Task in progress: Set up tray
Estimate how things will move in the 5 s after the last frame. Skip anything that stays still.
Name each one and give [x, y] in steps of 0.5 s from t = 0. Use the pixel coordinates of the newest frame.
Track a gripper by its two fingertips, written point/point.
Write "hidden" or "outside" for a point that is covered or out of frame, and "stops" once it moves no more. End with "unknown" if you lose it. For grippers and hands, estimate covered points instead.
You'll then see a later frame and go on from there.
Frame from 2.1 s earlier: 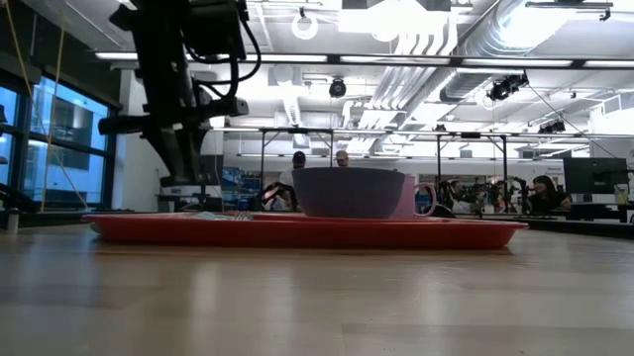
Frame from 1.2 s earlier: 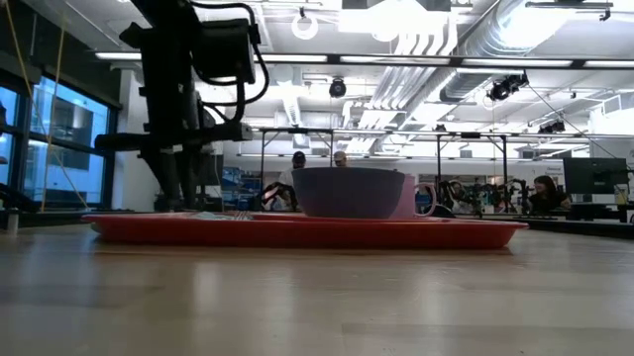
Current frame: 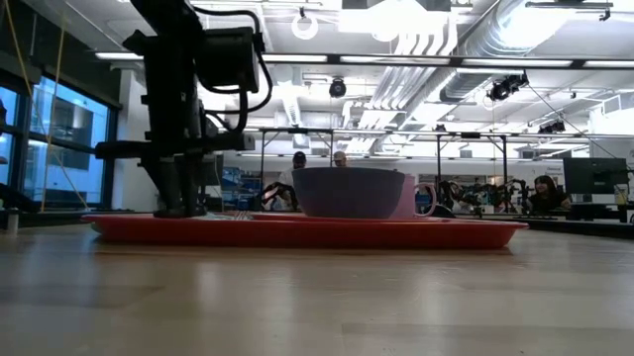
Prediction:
red tray: [305, 230] [305, 230] [305, 230] [305, 230] [305, 230] [305, 230] [305, 230] [306, 230] [307, 230] [316, 230] [327, 230]
gray-purple bowl: [349, 193] [349, 193] [349, 193] [349, 193] [349, 193] [349, 193] [349, 193] [349, 193] [350, 193] [356, 193] [364, 193]
silver fork: [220, 217] [220, 217] [220, 217] [220, 217] [220, 217] [220, 217] [220, 217] [220, 217] [221, 217] [227, 217] [236, 217]
robot's left gripper: [178, 215]/[188, 215] [175, 215]/[203, 214] [189, 194]/[215, 193] [145, 133]/[167, 141] [128, 160]/[150, 170] [117, 179]/[138, 188] [132, 181]/[133, 181] [135, 211]/[135, 211] [138, 215]/[138, 215] [155, 218]/[155, 218] [156, 213]/[156, 213]

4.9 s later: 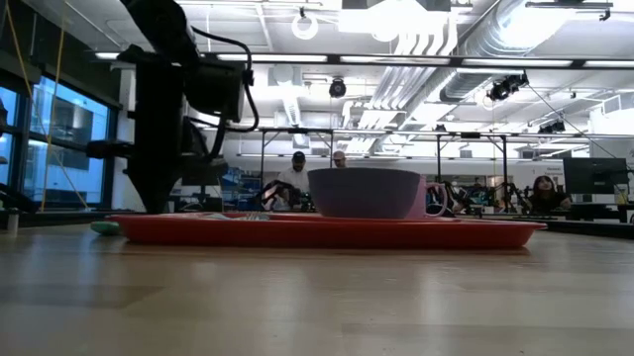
green-handled utensil: [127, 226] [127, 226] [127, 226] [124, 226] [120, 226] [134, 216] [180, 193] [227, 170] [247, 171] [248, 189] [249, 196]
robot's left gripper: [156, 217]/[156, 217] [139, 204]/[142, 205] [123, 201]/[146, 210] [124, 226]/[149, 232] [130, 232]/[134, 233] [134, 210]/[138, 211] [200, 169]/[204, 168] [245, 154]/[248, 152] [247, 191]/[250, 189] [253, 191]/[256, 190] [257, 198]/[261, 197]

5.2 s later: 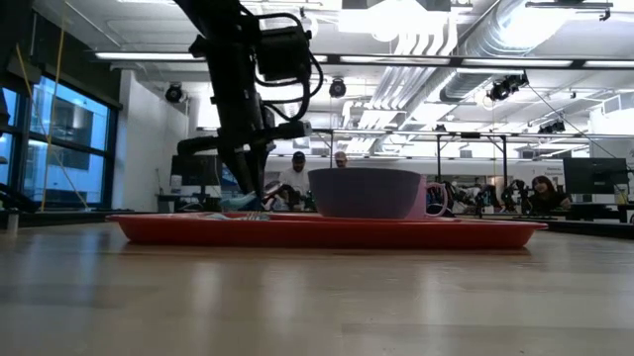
green-handled utensil: [250, 198] [249, 206] [249, 214] stops
robot's left gripper: [253, 197]/[257, 197] [250, 206]/[254, 206] [253, 216]/[257, 216] [242, 215]/[272, 214] [231, 180]/[254, 184] [238, 69]/[253, 71] outside outside [128, 36]/[132, 26] [116, 26]/[104, 7] [64, 16]/outside

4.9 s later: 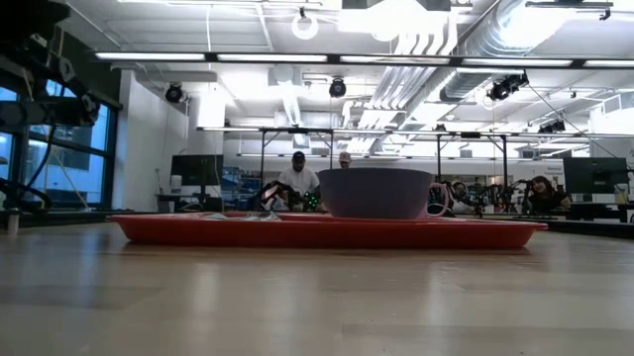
robot's left gripper: [73, 7]/outside [76, 61]/[52, 40] [51, 73]/[17, 44] outside outside outside outside [147, 5]/outside [159, 32]/[144, 27] [169, 60]/[159, 57] [169, 60]/[159, 58]
robot's right gripper: outside outside outside outside outside outside outside outside [512, 1]/[492, 33] [486, 86]/[482, 106] [491, 98]/[484, 120]

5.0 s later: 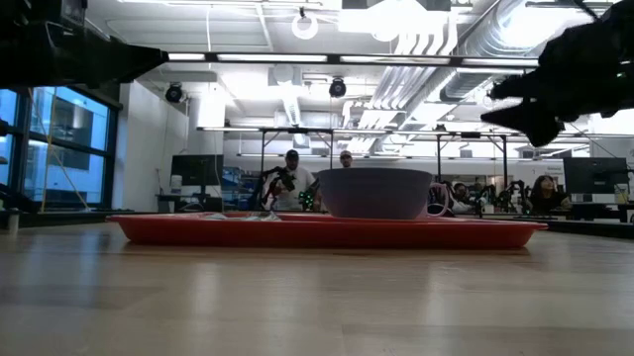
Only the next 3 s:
robot's left gripper: [169, 60]/[159, 58] [170, 72]/[161, 74] [170, 88]/[160, 95] stops
robot's right gripper: [491, 98]/[484, 120] [502, 91]/[487, 110] stops

